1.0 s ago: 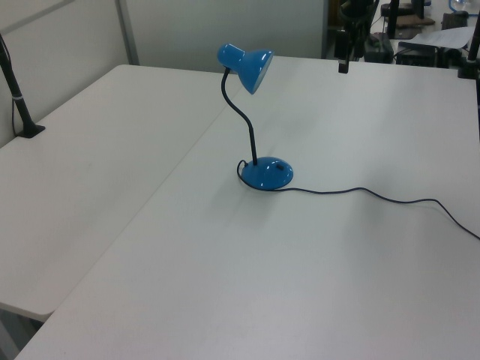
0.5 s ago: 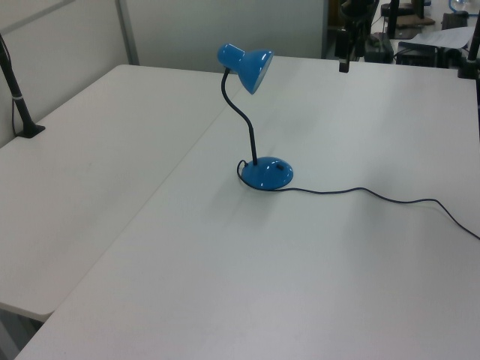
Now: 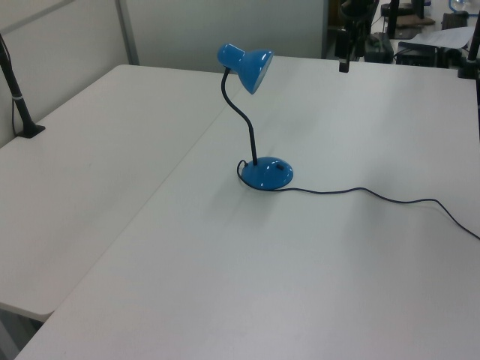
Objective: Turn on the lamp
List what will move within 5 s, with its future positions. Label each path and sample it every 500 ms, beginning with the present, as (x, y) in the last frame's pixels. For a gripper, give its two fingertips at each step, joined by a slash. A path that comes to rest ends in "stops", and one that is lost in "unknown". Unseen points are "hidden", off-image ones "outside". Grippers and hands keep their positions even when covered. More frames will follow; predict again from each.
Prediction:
gripper: (359, 56)/(345, 71) (358, 59)/(346, 72) (352, 69)/(351, 70) (338, 79)/(338, 79) (311, 120)/(311, 121) (291, 144)/(291, 144) (278, 161)/(278, 161) (276, 163)/(276, 163) stops

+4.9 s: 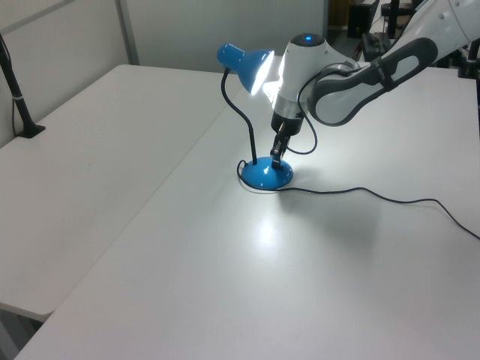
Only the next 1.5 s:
gripper: (275, 166)/(275, 166) (270, 165)/(270, 165) (288, 148)/(288, 148) (320, 109)/(320, 110)

